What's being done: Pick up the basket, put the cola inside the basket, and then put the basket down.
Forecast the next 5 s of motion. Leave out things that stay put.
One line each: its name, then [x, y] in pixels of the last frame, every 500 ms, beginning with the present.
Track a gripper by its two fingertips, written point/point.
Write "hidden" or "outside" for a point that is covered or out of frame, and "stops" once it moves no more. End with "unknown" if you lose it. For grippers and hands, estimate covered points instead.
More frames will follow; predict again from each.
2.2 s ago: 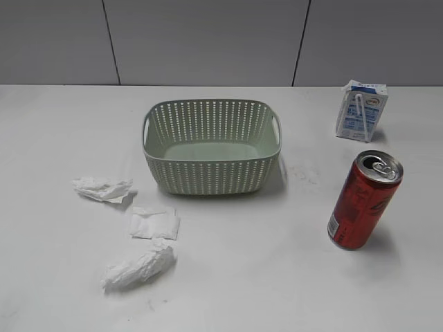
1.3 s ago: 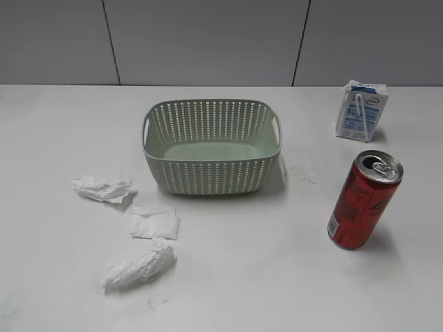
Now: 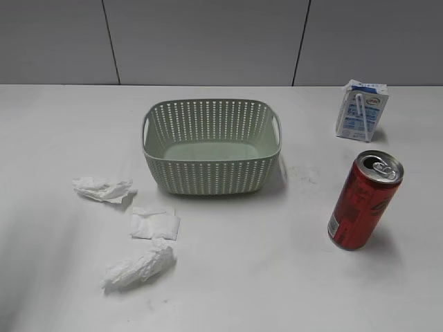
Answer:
green perforated basket: [212, 147] [212, 147] [212, 147] [212, 147] [211, 139] [211, 119] [196, 131] [179, 186] [170, 191] [173, 196] [174, 196]
robot's left gripper: outside/[5, 54] [91, 77]/[130, 81] [131, 122]/[165, 127] [136, 150]/[163, 154] [155, 153]/[156, 153] [149, 123]/[149, 123] [113, 175]/[113, 175] [102, 193]/[102, 193] [101, 201]/[101, 201] [105, 201]/[105, 201] [105, 201]/[105, 201]
robot's right gripper: outside outside outside outside outside outside outside outside [395, 156]/outside [352, 166]/[404, 161] [342, 186]/[392, 181]

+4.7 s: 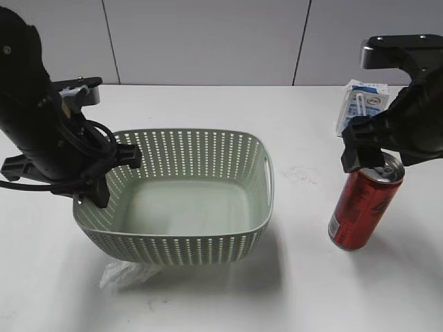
green perforated basket: [174, 196] [174, 196] [174, 196] [176, 198] [177, 197] [178, 196] [177, 198] [179, 200] [195, 162] [221, 145] [227, 156]
red cola can: [365, 200] [363, 200] [365, 191] [351, 105] [274, 109] [209, 163] [205, 167] [206, 168] [218, 129] [239, 117] [243, 132]
robot's left gripper: [105, 201]/[105, 201] [105, 201]/[105, 201] [105, 201]/[105, 201] [108, 205]/[108, 205] [111, 198]/[111, 198] [109, 201]/[109, 201] [107, 203]/[107, 203] [111, 203]/[111, 203] [132, 160]/[132, 160] [162, 154]/[162, 154] [168, 165]/[168, 165]
robot's right gripper: [348, 166]/[400, 161] [343, 190]/[388, 186] [347, 183]/[386, 180] [332, 43]/[375, 36] [193, 118]/[231, 101] [184, 156]/[217, 137] [169, 119]/[213, 99] [290, 45]/[334, 35] [420, 44]/outside outside outside

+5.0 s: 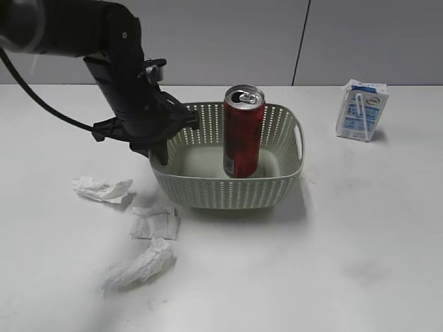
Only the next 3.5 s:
green perforated basket: [227, 156] [227, 161] [228, 166] stops
red cola can: [243, 131] [243, 137] [243, 142] stops
robot's left gripper: [168, 164]/[168, 164] [164, 169]/[174, 168] [119, 132]/[157, 131] [5, 90]/[49, 90] outside outside stops

